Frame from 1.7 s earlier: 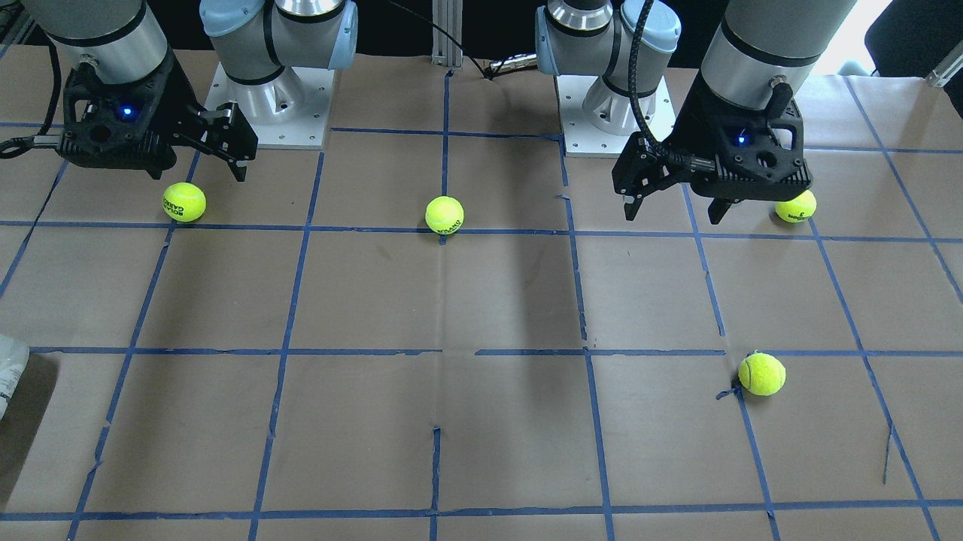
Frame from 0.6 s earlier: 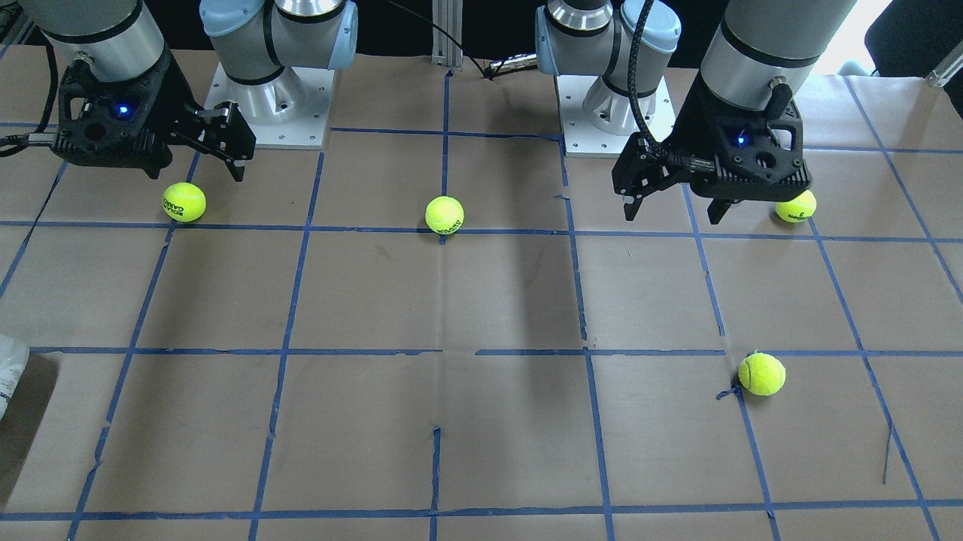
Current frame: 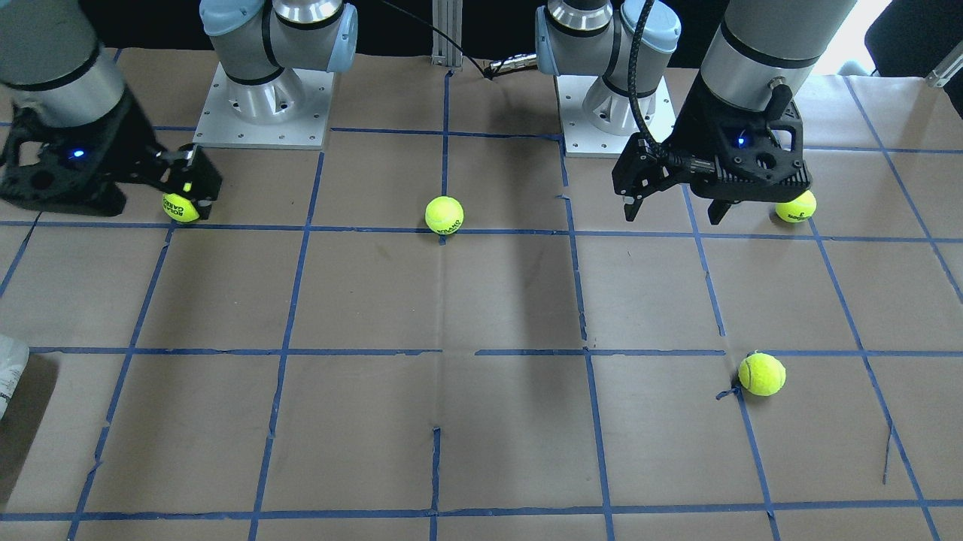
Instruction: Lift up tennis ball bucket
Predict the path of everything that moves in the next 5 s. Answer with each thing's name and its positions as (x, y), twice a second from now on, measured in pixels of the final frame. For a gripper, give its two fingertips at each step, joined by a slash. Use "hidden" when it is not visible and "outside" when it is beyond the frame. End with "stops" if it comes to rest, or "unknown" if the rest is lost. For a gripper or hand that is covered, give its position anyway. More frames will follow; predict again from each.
clear tennis ball can: (3, 376) (3, 376) (3, 376) (3, 376) (3, 376) (2, 375) (2, 373) (1, 372) (17, 384) (56, 412) (141, 415)
robot's right gripper: (183, 226)/(104, 218) (32, 354)/outside outside outside outside outside outside outside outside (3, 452)/outside (228, 441)/(177, 466)

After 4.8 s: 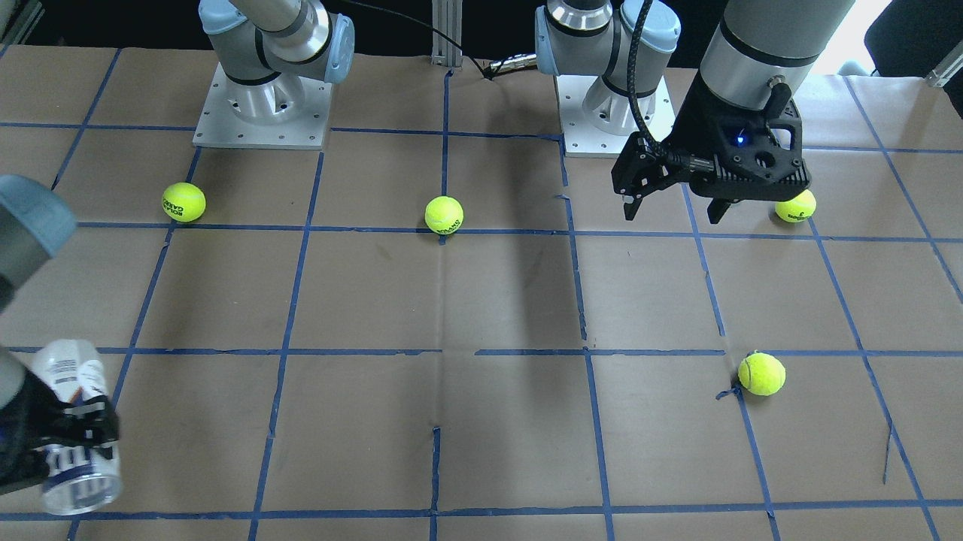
clear tennis ball can: (75, 427) (210, 402) (345, 378) (480, 354) (491, 351) stops
robot's right gripper: (102, 452)/(45, 467) (347, 411)/(305, 442) (470, 362)/(446, 396) (533, 332)/(523, 364) (529, 325)/(522, 362) (501, 329)/(487, 378) (424, 327)/(385, 378) (355, 292)/(289, 328) (304, 212)/(231, 224) (274, 160)/(198, 167) (238, 168)/(164, 171)

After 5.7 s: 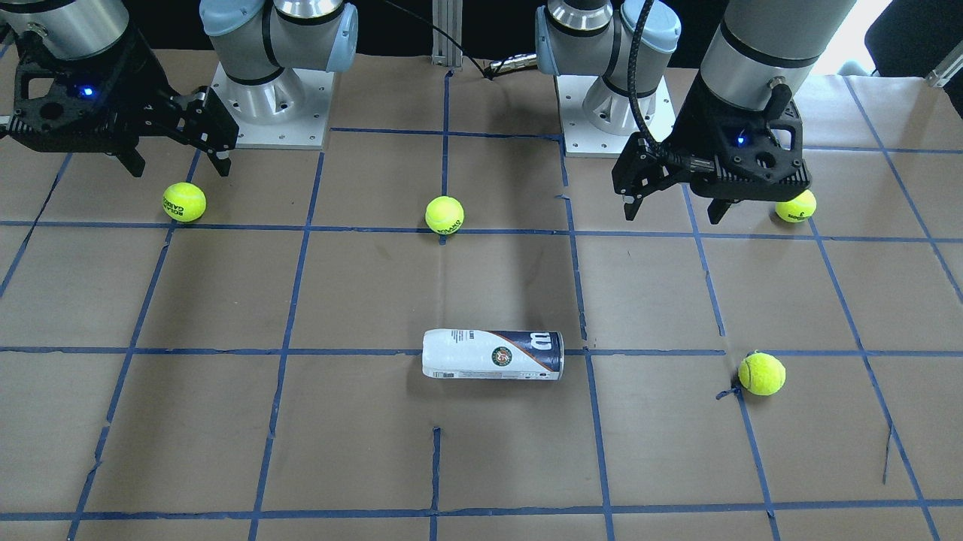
clear tennis ball can: (494, 355) (494, 355) (494, 355) (494, 355) (494, 355) (493, 355) (492, 355) (491, 355) (493, 351) (496, 348) (514, 366)
robot's left gripper: (707, 218)/(631, 215) (721, 221)/(646, 219) (690, 278)/(624, 275) (639, 355)/(582, 351) (622, 386)/(574, 382) (587, 382)/(550, 379) (569, 348)/(538, 345) (553, 348)/(531, 346) (535, 347)/(530, 347) (534, 335)/(532, 335) (553, 320)/(549, 320)
robot's right gripper: (224, 169)/(145, 169) (238, 180)/(154, 183) (255, 191)/(173, 196) stops

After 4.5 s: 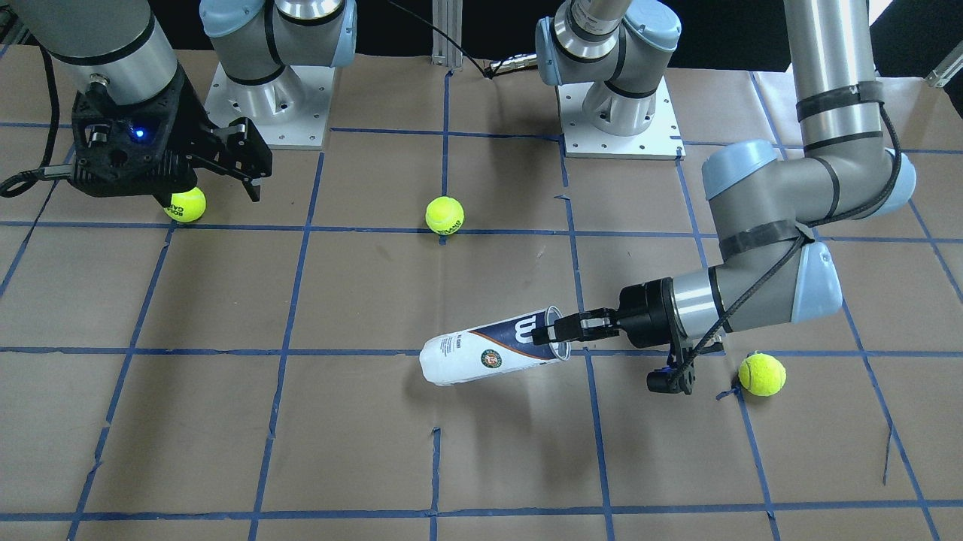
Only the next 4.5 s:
clear tennis ball can: (495, 347) (513, 365) (531, 383) (543, 396) (538, 393) (544, 397) (551, 401) stops
robot's left gripper: (534, 337)/(532, 337) (551, 319)/(547, 318) (557, 360)/(553, 360) (532, 363)/(528, 363) (524, 362)/(519, 361) (541, 355)/(510, 350) (619, 291)/(561, 283) (660, 246)/(584, 237) (686, 222)/(612, 216) (689, 219)/(616, 214)

